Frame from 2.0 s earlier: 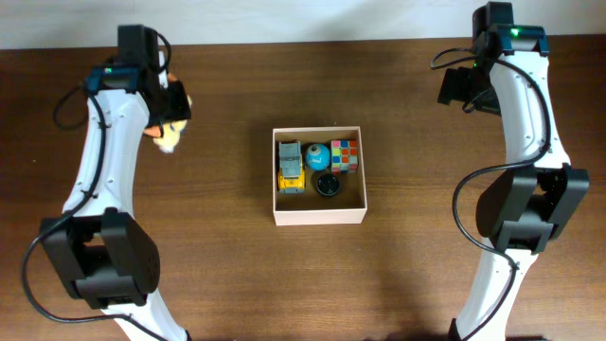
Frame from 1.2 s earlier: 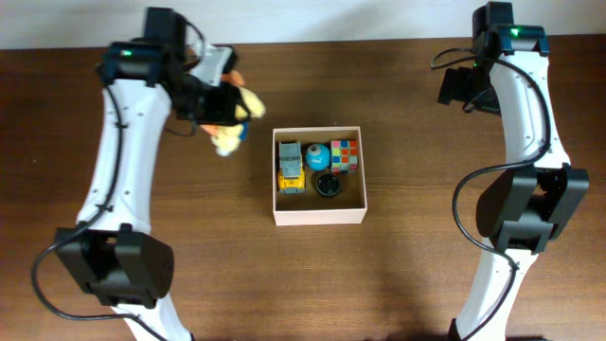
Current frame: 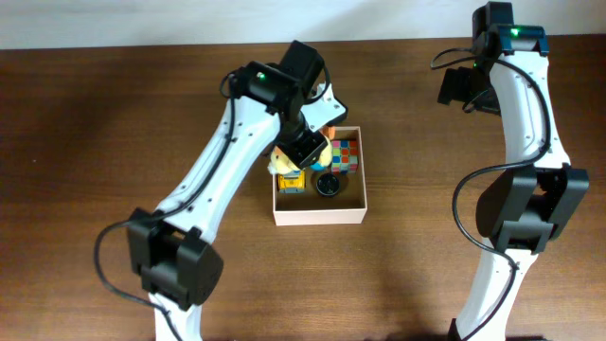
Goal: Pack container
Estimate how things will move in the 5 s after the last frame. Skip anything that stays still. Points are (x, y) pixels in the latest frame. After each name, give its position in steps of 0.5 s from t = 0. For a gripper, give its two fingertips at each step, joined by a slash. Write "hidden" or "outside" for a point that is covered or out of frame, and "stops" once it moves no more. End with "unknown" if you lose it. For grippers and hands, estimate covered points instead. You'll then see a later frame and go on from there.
yellow plush duck: (301, 154) (309, 171) (310, 187) (310, 193) stops
robot's left gripper: (302, 147)/(317, 161) (309, 167)/(321, 178) (310, 185)/(322, 197) (297, 183)/(324, 212) (299, 176)/(327, 205) (307, 136)/(338, 168) (216, 67)/(264, 84) (124, 69)/(177, 71) (124, 70)/(176, 71) (125, 50)/(179, 47) (77, 46)/(146, 42)

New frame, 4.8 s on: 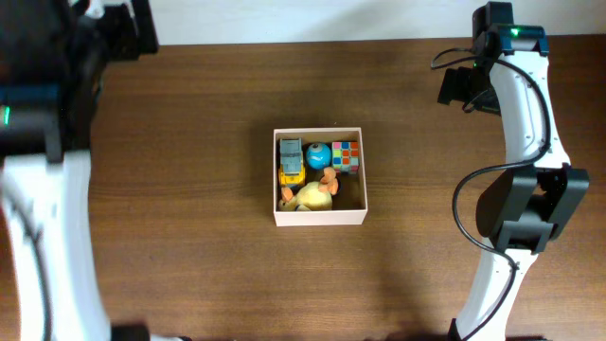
robot's left gripper: (75, 12)/(143, 6) (112, 125)/(172, 122) (135, 196)/(189, 193) (143, 213)/(196, 210) (145, 219)/(197, 216) stops
robot's right gripper: (450, 104)/(495, 113) (450, 104)/(495, 113) (450, 104)/(495, 113) (450, 104)/(495, 113) (450, 104)/(495, 113) (450, 104)/(495, 113) (450, 104)/(495, 113) (449, 104)/(495, 113) (413, 60)/(466, 62) (439, 114)/(496, 116) (424, 195)/(475, 192)

